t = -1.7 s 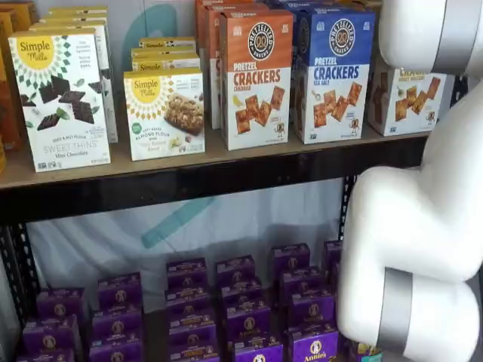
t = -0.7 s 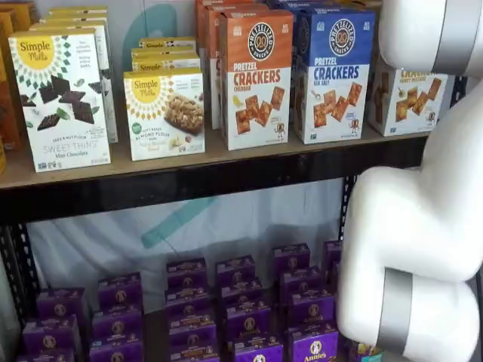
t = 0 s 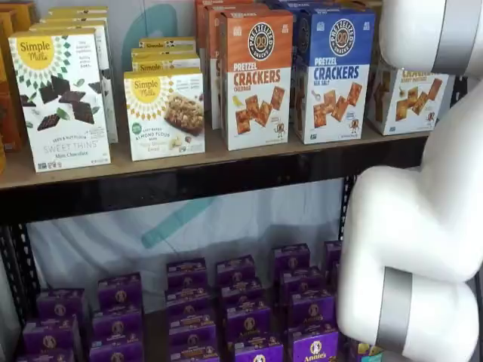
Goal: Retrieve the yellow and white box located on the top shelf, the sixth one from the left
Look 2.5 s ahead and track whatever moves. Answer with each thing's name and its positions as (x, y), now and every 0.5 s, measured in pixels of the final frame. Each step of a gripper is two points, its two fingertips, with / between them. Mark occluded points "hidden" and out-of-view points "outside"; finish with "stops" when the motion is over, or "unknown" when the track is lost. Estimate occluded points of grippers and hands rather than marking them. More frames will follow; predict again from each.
yellow and white pretzel cracker box: (413, 69) (416, 67) (421, 71) (428, 79) (419, 91) (398, 105)
robot gripper: (404, 19)/(451, 19) (406, 16)/(454, 17) (411, 17)/(460, 19) (417, 21)/(468, 23) (406, 28)/(461, 29) (383, 36)/(443, 36)

